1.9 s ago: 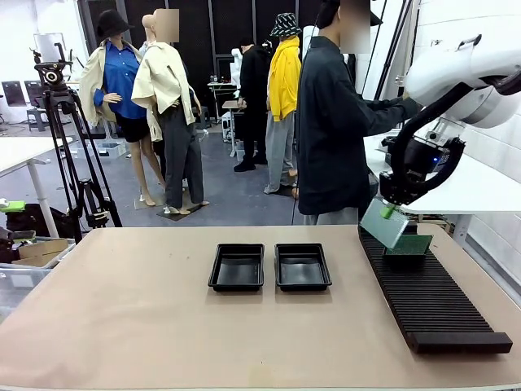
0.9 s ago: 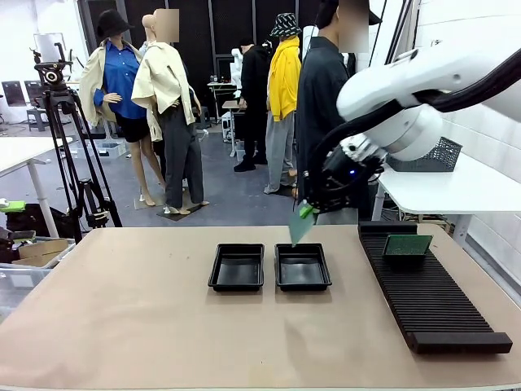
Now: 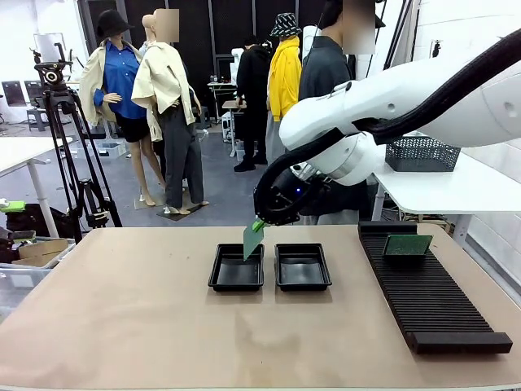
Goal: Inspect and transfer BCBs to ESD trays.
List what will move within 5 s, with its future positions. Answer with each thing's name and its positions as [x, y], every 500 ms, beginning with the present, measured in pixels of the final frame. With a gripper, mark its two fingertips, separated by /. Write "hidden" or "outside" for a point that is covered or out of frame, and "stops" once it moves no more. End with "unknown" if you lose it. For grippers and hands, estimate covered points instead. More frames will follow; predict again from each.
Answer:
green circuit board: [253, 240] [241, 247] [231, 255] [228, 261] [230, 262] [229, 262] [229, 262] [231, 263] [233, 264] [236, 267] [239, 271]
robot's right gripper: [256, 230]/[256, 230] [243, 238]/[242, 238] [235, 244]/[235, 244] [233, 249]/[232, 249] [235, 249]/[234, 248] [234, 249]/[234, 249] [234, 249]/[234, 249] [236, 252]/[235, 251] [238, 259]/[233, 255] [249, 249]/[229, 237] [263, 247]/[234, 233]

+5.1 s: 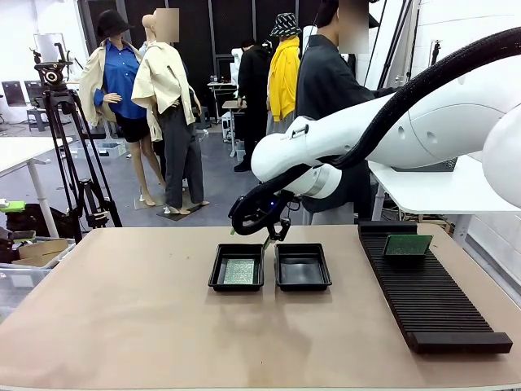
robot's left gripper: [25, 208]/[34, 234] [25, 208]/[34, 234] [25, 208]/[34, 234] [25, 208]/[34, 234] [24, 208]/[34, 234] [42, 203]/[48, 229] [87, 187]/[83, 211] [140, 191]/[124, 209] [180, 205]/[155, 216] [202, 215]/[173, 221] [220, 236]/[190, 239]
robot's right gripper: [263, 247]/[234, 233] [263, 246]/[234, 231] [263, 246]/[234, 231] [271, 238]/[243, 222] [323, 218]/[302, 192] [368, 224]/[352, 194] [390, 226]/[379, 194] [406, 228]/[398, 197] [417, 233]/[413, 200] stops

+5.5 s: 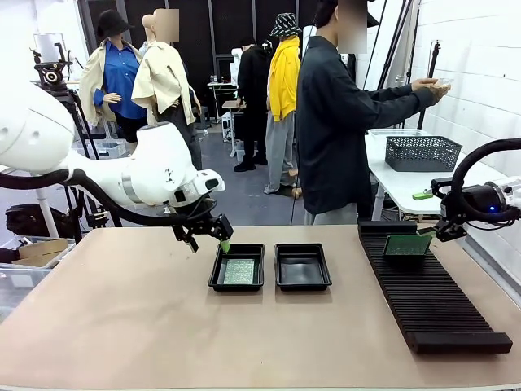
green circuit board: [239, 272] [239, 272] [239, 272] [239, 272] [240, 272] [238, 273] [234, 273] [220, 273] [190, 273] [162, 273] [136, 276]
black plastic tray: [237, 267] [237, 267] [237, 267] [237, 267] [238, 267] [236, 268] [232, 268] [217, 268] [185, 267] [155, 267] [129, 270]
robot's left gripper: [226, 250]/[197, 250] [231, 254]/[202, 254] [233, 258]/[205, 259] [231, 264]/[208, 265] [225, 265]/[215, 265] [218, 266]/[217, 266] [218, 266]/[218, 266] [202, 262]/[201, 262] [167, 264]/[166, 264] [137, 260]/[136, 260] [108, 264]/[107, 264]

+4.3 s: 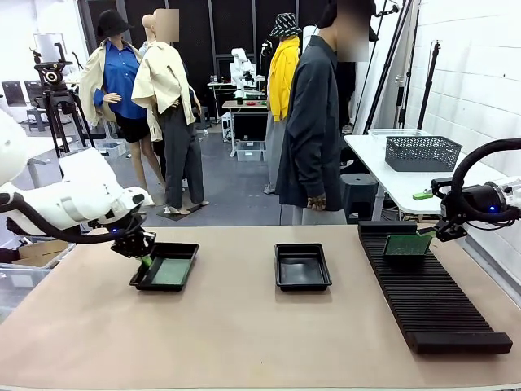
green circuit board: [172, 272] [146, 275] [121, 277] [106, 279] stops
black plastic tray: [165, 266] [140, 269] [114, 271] [99, 273] stops
robot's left gripper: [149, 263]/[148, 264] [119, 261]/[118, 261] [92, 266]/[91, 266] [81, 270]/[80, 270] [88, 259]/[80, 261] [86, 243]/[65, 249] [94, 244]/[67, 252] [91, 242]/[64, 251] [91, 242]/[64, 251] [91, 242]/[64, 251] [95, 223]/[80, 243]

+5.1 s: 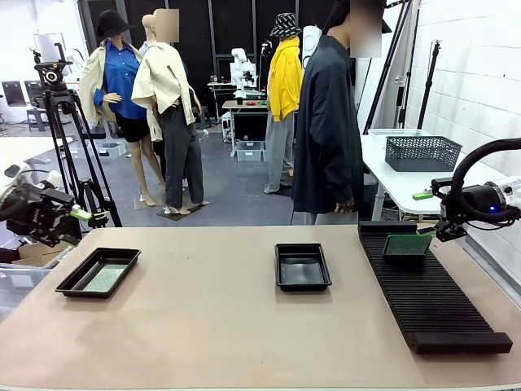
robot's left gripper: [88, 220]/[78, 243] [68, 214]/[70, 244] stops
robot's right gripper: [418, 233]/[414, 199] [418, 233]/[414, 199] [418, 233]/[414, 199] [419, 227]/[414, 195] [418, 201]/[407, 182] [410, 205]/[411, 210] [408, 212]/[415, 230] [411, 218]/[421, 236] [406, 217]/[416, 235] [403, 227]/[414, 244] [400, 232]/[411, 248]

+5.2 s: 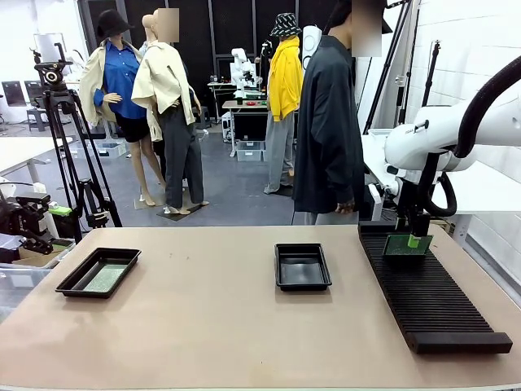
green circuit board: [407, 246] [407, 246] [407, 246] [407, 244] [408, 244] [415, 227] [404, 230] [377, 231] [350, 223] [334, 212] [328, 209]
robot's right gripper: [400, 231]/[411, 246] [401, 231]/[410, 246] [402, 236]/[406, 243] [403, 236]/[403, 237] [403, 237]/[403, 237] [409, 219]/[410, 220] [406, 218]/[406, 218] [369, 221]/[369, 220] [352, 213]/[352, 213] [338, 200]/[338, 199] [330, 204]/[330, 204]

